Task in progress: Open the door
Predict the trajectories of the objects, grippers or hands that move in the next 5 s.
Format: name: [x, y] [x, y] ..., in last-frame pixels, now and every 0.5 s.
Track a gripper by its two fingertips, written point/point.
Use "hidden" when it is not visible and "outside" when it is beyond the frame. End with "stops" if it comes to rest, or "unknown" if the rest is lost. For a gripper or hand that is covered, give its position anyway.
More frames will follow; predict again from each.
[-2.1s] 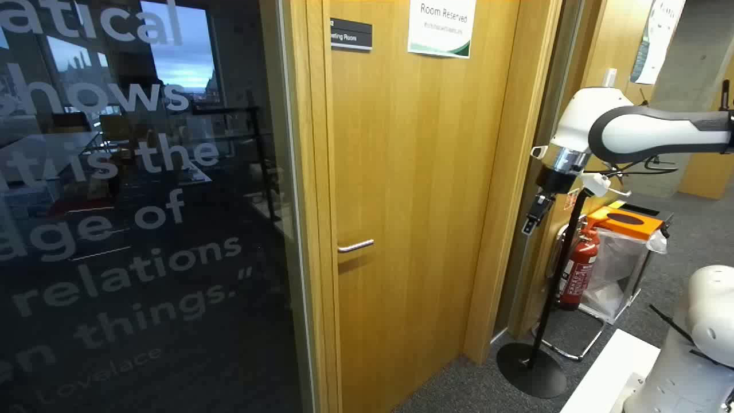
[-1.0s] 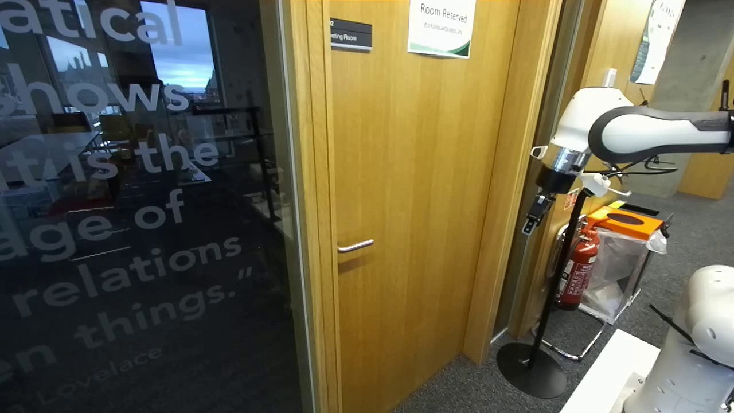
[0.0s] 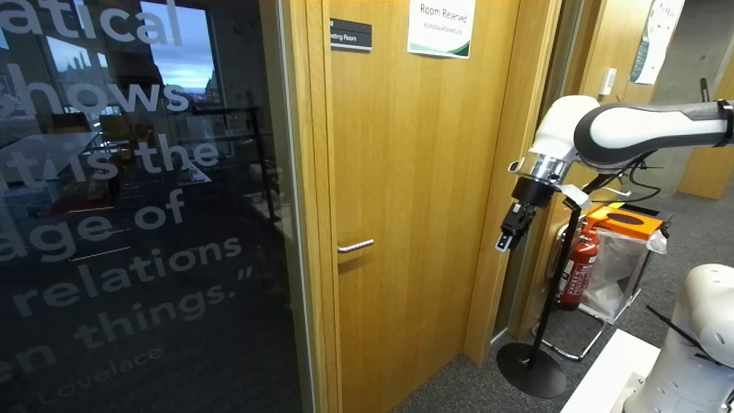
gripper: [510, 249]/[499, 250] [465, 260]/[445, 250] [457, 263]/[437, 252] [443, 262]/[418, 246] [408, 239]/[385, 215] [406, 237]/[386, 212] [406, 244]/[385, 219] [404, 253]/[382, 229] [375, 264]/[355, 237] [364, 237]/[351, 208] [368, 233]/[355, 205]

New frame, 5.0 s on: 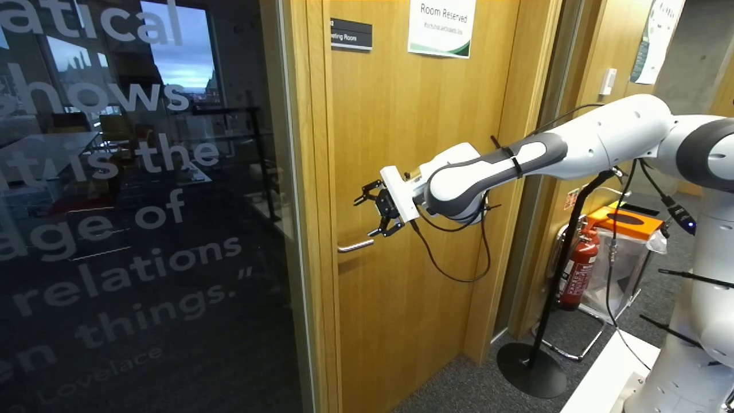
gripper: [368, 233]/[355, 205] [373, 241]/[358, 215] [376, 244]/[362, 219] [374, 243]/[363, 217] [372, 242]/[362, 216] [372, 246]/[361, 220] [370, 250]/[359, 225] [369, 254]/[358, 228] [364, 255]/[356, 234] [358, 248]/[356, 242] [358, 248]/[356, 243]

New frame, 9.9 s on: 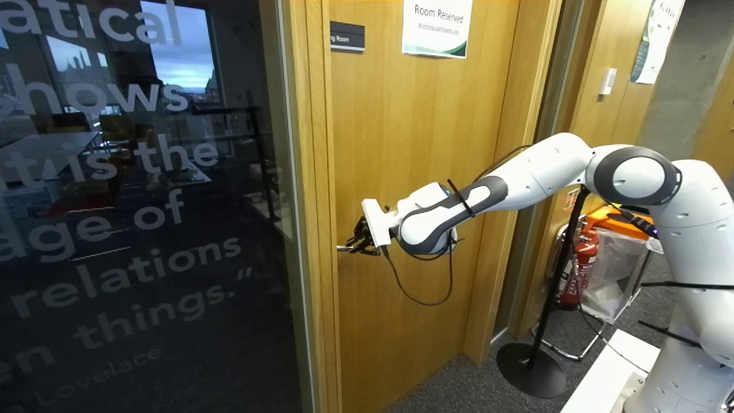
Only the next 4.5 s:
gripper: [349, 251]/[348, 245] [346, 247]/[344, 242] [332, 272]/[327, 265] [338, 279]/[327, 264] [341, 281]/[326, 262] [344, 254]/[328, 230] [381, 219]/[365, 198] [403, 237]/[382, 220] [409, 241]/[385, 224] [409, 241]/[386, 224]

